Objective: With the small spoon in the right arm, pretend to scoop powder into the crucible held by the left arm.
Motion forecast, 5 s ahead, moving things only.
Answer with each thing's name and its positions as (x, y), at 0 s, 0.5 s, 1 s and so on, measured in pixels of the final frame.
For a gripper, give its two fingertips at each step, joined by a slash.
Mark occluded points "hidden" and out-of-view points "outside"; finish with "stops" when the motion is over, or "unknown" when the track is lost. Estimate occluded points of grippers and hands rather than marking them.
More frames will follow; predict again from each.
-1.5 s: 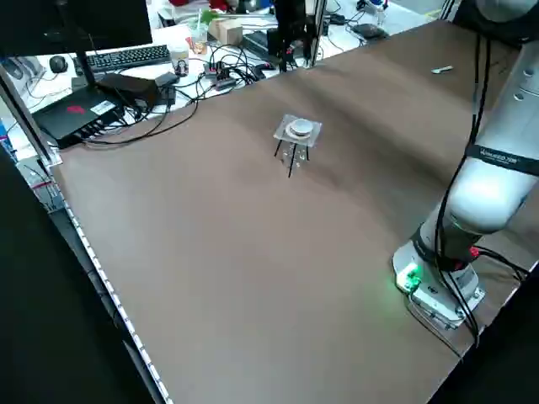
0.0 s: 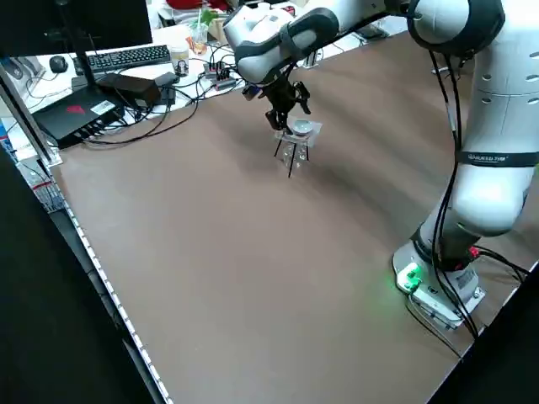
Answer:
small white crucible: (302, 127) (302, 127) (302, 127) (302, 127) (304, 127) (319, 112) (333, 96) (348, 81) (365, 74) (378, 69) (377, 70)
small pale spoon: (442, 70) (442, 70) (442, 70) (442, 70) (442, 70) (445, 67) (447, 64) (449, 62) (444, 69) (438, 78) (431, 95)
left gripper: (289, 133)/(308, 114) (291, 134)/(308, 117) (293, 134)/(307, 121) (296, 134)/(306, 124) (301, 133)/(305, 126) (315, 118)/(319, 111) (330, 103)/(334, 96) (345, 89)/(348, 82) (361, 82)/(364, 75) (374, 76)/(377, 69) (373, 77)/(376, 71)
right gripper: outside outside outside outside outside outside outside (455, 61)/(459, 59) (450, 69)/(453, 67) (445, 79)/(446, 76) (436, 97)/(437, 93)

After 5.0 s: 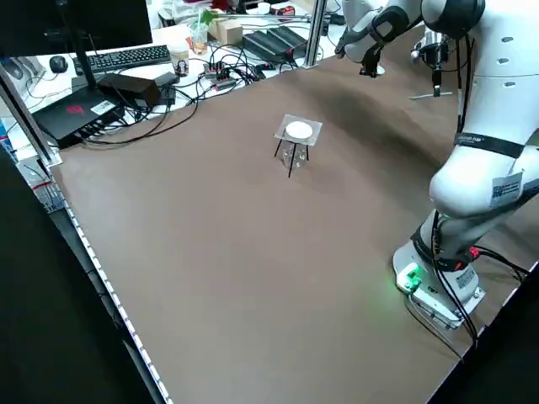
small white crucible: (377, 70) (378, 71) (378, 71) (380, 73) (385, 73) (393, 71) (395, 71) (395, 71) (382, 71) (363, 73) (340, 83)
small pale spoon: (431, 95) (419, 99) (407, 103) (406, 88) (409, 72) (415, 61) (417, 65) (415, 64) (424, 60) (439, 55) (445, 58)
left gripper: (373, 77)/(376, 71) (374, 78)/(377, 71) (375, 79)/(377, 72) (377, 80)/(380, 74) (381, 81)/(385, 74) (390, 78)/(393, 72) (391, 78)/(394, 72) (392, 78)/(394, 72) (378, 79)/(381, 72) (359, 80)/(361, 73) (335, 91)/(338, 83)
right gripper: (436, 97)/(437, 93) (424, 102)/(425, 98) (411, 106)/(413, 103) (410, 91)/(412, 88) (412, 75)/(414, 72) (417, 63)/(420, 60) (420, 68)/(422, 64) (419, 67)/(421, 63) (428, 62)/(431, 59) (443, 57)/(447, 54) (449, 59)/(453, 56)

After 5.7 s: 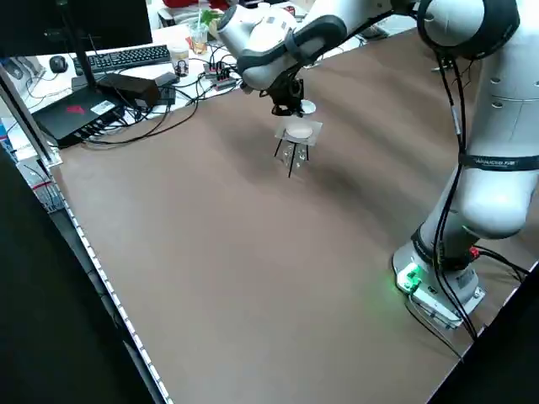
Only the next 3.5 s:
small white crucible: (306, 108) (302, 117) (297, 125) stops
left gripper: (300, 116)/(302, 108) (296, 125)/(301, 116) (291, 135)/(299, 125) (282, 107)/(297, 98) (273, 79)/(295, 71) (271, 56)/(298, 49) (285, 43)/(311, 36) (299, 29)/(323, 24)

